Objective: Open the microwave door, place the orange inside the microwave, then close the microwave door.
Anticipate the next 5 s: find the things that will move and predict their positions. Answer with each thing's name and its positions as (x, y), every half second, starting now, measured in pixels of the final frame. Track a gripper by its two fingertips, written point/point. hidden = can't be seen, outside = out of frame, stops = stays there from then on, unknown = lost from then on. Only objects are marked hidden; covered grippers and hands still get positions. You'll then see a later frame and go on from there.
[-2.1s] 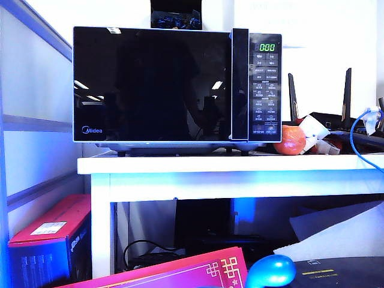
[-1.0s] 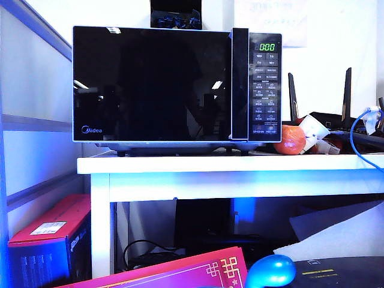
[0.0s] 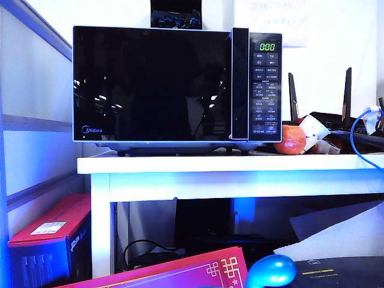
right gripper: outside outside (314, 16)/(341, 31) (306, 71)/(328, 75) (298, 103)/(311, 114) (294, 117)/(308, 129) (287, 117)/(302, 126) (292, 90)/(305, 95) (286, 27)/(295, 24) (263, 4)/(272, 2) (247, 28)/(258, 27)

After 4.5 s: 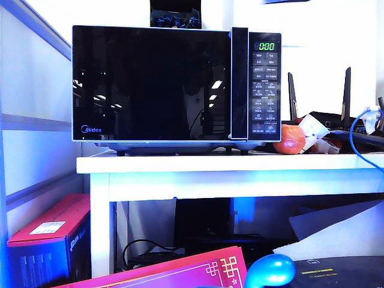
right gripper: (263, 3)/(272, 2) (247, 27)/(258, 27) (231, 51)/(243, 52) (217, 71)/(232, 72) (217, 72)/(236, 73) (224, 80)/(244, 82) (224, 79)/(242, 79) (225, 71)/(241, 72) (227, 70)/(242, 71) (230, 64)/(245, 67) (220, 51)/(240, 51)

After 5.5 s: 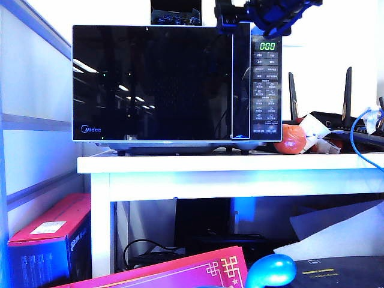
right gripper: (220, 31)/(251, 32) (213, 28)/(251, 29) (211, 10)/(247, 14) (214, 13)/(245, 15) (249, 11)/(270, 24) (246, 19)/(259, 37) (237, 16)/(250, 38) (231, 7)/(246, 35) (234, 4)/(244, 29) (232, 1)/(241, 24) (231, 0)/(240, 22)

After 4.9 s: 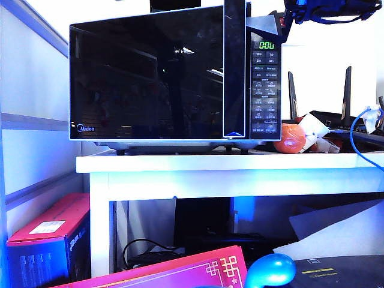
black microwave door: (161, 76) (160, 76) (160, 77) (161, 78) (161, 79) (161, 79) (162, 79) (160, 75) (154, 72) (143, 69) (123, 67)
right gripper: (232, 0)/(240, 22) (230, 0)/(239, 22) (231, 0)/(239, 23) (243, 0)/(252, 11) (251, 0)/(261, 10) (249, 3)/(264, 17) (240, 29)/(246, 43) (233, 22)/(238, 36) (219, 14)/(224, 26) (194, 5)/(199, 17) (159, 2)/(165, 12)
left gripper: outside (171, 25)/(168, 29) (172, 26)/(169, 30) (173, 28)/(170, 31) (174, 28)/(171, 32) (174, 28)/(171, 32) (174, 28)/(171, 32) (166, 31)/(163, 34) (163, 33)/(160, 36) (162, 34)/(160, 37) (162, 30)/(160, 33)

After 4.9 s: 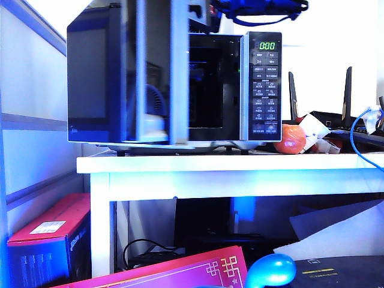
black microwave door: (130, 67) (96, 65) (68, 65) (51, 65) stops
right gripper: (169, 2)/(174, 13) (124, 1)/(131, 6) outside outside (263, 0)/(271, 11) (286, 47)/(293, 51) (285, 97)/(294, 95) (283, 118)/(295, 121) (279, 124)/(293, 129) (278, 129)/(291, 135) (282, 130)/(288, 137)
left gripper: (162, 34)/(160, 37) (163, 17)/(160, 20) (163, 22)/(160, 26) (162, 35)/(160, 38) stops

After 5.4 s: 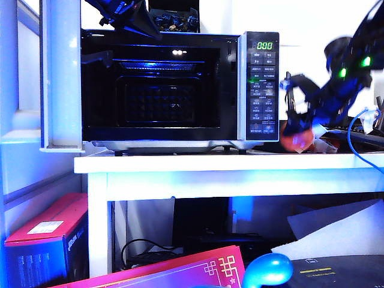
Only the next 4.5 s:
black microwave door: (52, 65) (50, 65) (50, 65) (47, 65) (42, 65) (44, 65) stops
orange: (296, 136) (307, 80) (272, 41) (212, 22) (187, 65) (176, 96) (167, 95) (161, 104) (162, 112) (167, 113)
right gripper: (287, 128)/(286, 136) (297, 73)/(294, 80) (263, 30)/(259, 37) (206, 6)/(202, 13) (182, 54)/(177, 59) (171, 89)/(165, 94) (162, 89)/(155, 94) (155, 99)/(151, 104) (151, 108)/(158, 116) (152, 105)/(164, 114)
left gripper: (162, 37)/(160, 40) (162, 37)/(160, 40) (162, 37)/(160, 40) (162, 38)/(160, 41) (160, 33)/(158, 36) (158, 31)/(155, 34) (156, 32)/(154, 35) (156, 29)/(153, 32) stops

